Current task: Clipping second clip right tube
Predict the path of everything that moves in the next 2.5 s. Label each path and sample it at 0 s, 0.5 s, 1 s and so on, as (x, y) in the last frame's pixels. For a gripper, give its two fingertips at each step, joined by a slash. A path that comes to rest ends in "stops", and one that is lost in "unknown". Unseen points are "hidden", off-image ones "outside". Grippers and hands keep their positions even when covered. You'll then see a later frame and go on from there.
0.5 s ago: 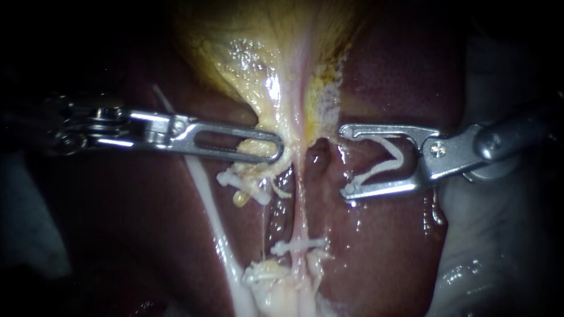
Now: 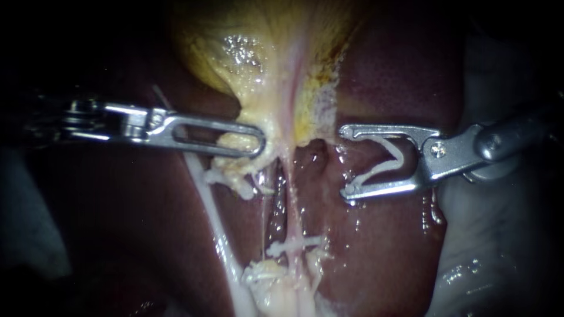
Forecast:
white surgical clip: (377, 162) (348, 200) (319, 226) (282, 234) (277, 245) (278, 244)
thin pink tube: (293, 207) (288, 207) (284, 207) (266, 207) (275, 208) (279, 208)
left gripper: (265, 141)/(264, 146) (254, 135)/(252, 140) stops
right gripper: (340, 131)/(342, 194) (315, 175)/(314, 231) (287, 204)/(288, 255) (249, 213)/(246, 262) (245, 228)/(244, 271) (247, 235)/(246, 255)

